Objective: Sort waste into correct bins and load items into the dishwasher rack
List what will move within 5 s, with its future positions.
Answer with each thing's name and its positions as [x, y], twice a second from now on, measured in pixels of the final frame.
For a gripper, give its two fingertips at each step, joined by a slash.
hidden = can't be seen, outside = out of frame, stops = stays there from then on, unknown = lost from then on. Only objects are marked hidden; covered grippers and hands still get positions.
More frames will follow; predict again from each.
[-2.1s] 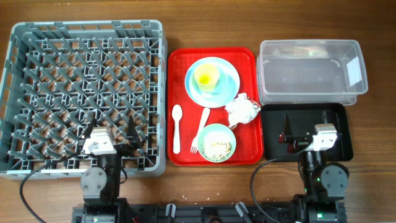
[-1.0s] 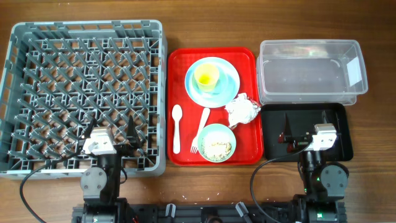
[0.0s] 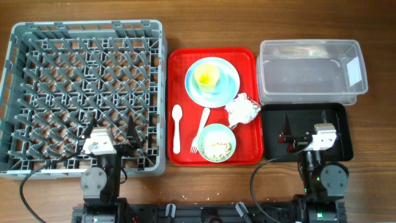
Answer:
white plastic spoon: [177, 128] [177, 128] [177, 128] [177, 128] [177, 128] [178, 128] [181, 128] [184, 129] hidden [141, 105] [136, 113]
robot's left gripper: [96, 119]/[130, 116] [96, 119]/[130, 116] [97, 113]/[133, 115] [138, 78]/[158, 81] [178, 126]/[187, 126] [178, 126]/[188, 126] [177, 127]/[184, 127] [185, 126]/[185, 126] [159, 89]/[159, 89] [136, 99]/[137, 99] [132, 103]/[139, 103]

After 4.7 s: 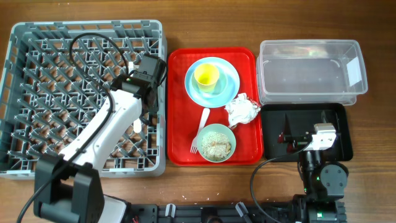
white plastic spoon: [139, 108] [135, 116] stops
white plastic fork: [200, 131] [200, 131] [200, 131] [200, 131] [200, 131] [200, 131] [200, 131] [195, 129] [172, 121] [149, 114] [138, 109]
light green bowl: [217, 143] [217, 143] [217, 143] [217, 143] [220, 144] [227, 144] stops
rice and food scraps: [217, 147] [217, 147] [217, 147] [217, 147] [220, 147] [226, 148] stops
robot's left gripper: [136, 103]/[137, 103] [132, 100]/[139, 100] [169, 108]/[176, 109] [194, 128]/[199, 129] [197, 128]/[199, 129] [210, 130]/[212, 130] [193, 118]/[200, 120] [199, 131]/[204, 132] [201, 130]/[201, 130] [180, 112]/[180, 112] [135, 104]/[135, 104]

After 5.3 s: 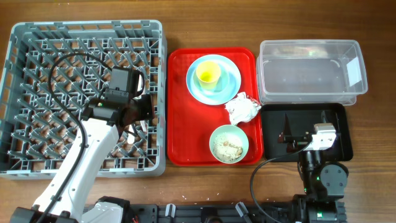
white plastic fork: [142, 110] [146, 106] [150, 103] [155, 107] hidden [155, 107] stops
robot's left gripper: [145, 106]/[145, 106] [149, 103]/[149, 103] [142, 104]/[151, 103] [140, 93]/[149, 92] [198, 122]/[203, 123] [156, 100]/[184, 96] [115, 96]/[146, 84] stops
robot's right gripper: [286, 114]/[321, 112] [286, 114]/[321, 112] [286, 114]/[321, 112] [286, 114]/[321, 112] [286, 114]/[321, 112] [284, 114]/[319, 112] [265, 123]/[289, 114] [279, 86]/[306, 89] [222, 110]/[248, 109] [238, 104]/[262, 106] [235, 110]/[254, 113]

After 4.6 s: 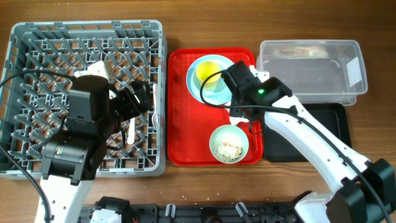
crumpled white napkin: [243, 108] [242, 108] [242, 104] [240, 102] [234, 110] [231, 113] [233, 112] [253, 100] [273, 89] [285, 81] [284, 79]
robot's right gripper: [241, 106]/[262, 109] [236, 112]/[252, 114] [241, 99]/[241, 99] [249, 90]/[250, 90] [229, 108]/[243, 107] [224, 111]/[245, 109] [226, 114]/[236, 113] [238, 84]/[238, 84] [302, 77]/[302, 77] [287, 63]/[311, 71] [251, 112]/[251, 112]

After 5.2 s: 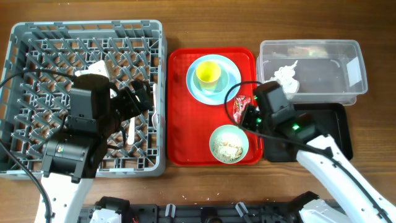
light green bowl: [229, 144] [229, 144] [229, 144] [229, 144] [229, 144] [229, 144] [229, 144] [236, 137] [243, 129] stops
red candy wrapper: [241, 110] hidden hidden [275, 66] hidden hidden [301, 71] stops
rice and food scraps: [228, 147] [228, 147] [228, 147] [228, 147] [228, 147] [228, 147] [228, 147] [235, 140] [242, 134] stops
robot's right gripper: [243, 116]/[246, 118] [240, 115]/[250, 119] [244, 117]/[245, 118] [261, 87]/[261, 87] [296, 71]/[308, 82] [271, 99]/[278, 100] [226, 136]/[226, 136] [239, 132]/[239, 132] [238, 117]/[245, 117] [218, 135]/[231, 132] [220, 134]/[226, 132]

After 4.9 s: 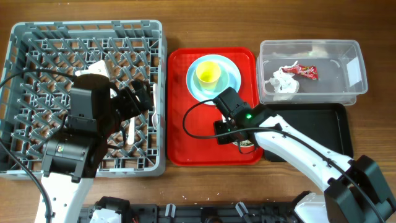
light green bowl: [243, 129] [244, 133] [245, 135] [245, 135] [246, 136] [246, 137] [249, 137] [281, 127] [295, 125] [295, 124] [294, 119]
rice and food scraps: [243, 133] [244, 137] [245, 139] [245, 140] [246, 140] [246, 141] [250, 141] [282, 131] [297, 130] [297, 134] [295, 137]
robot's right gripper: [219, 134]/[227, 132] [225, 138]/[228, 138] [226, 138]/[227, 138] [226, 141]/[230, 140] [225, 142]/[231, 142] [227, 142]/[228, 142] [227, 137]/[228, 137] [277, 117]/[277, 117] [279, 120]/[279, 120] [295, 121]/[295, 122] [295, 118]/[295, 118]

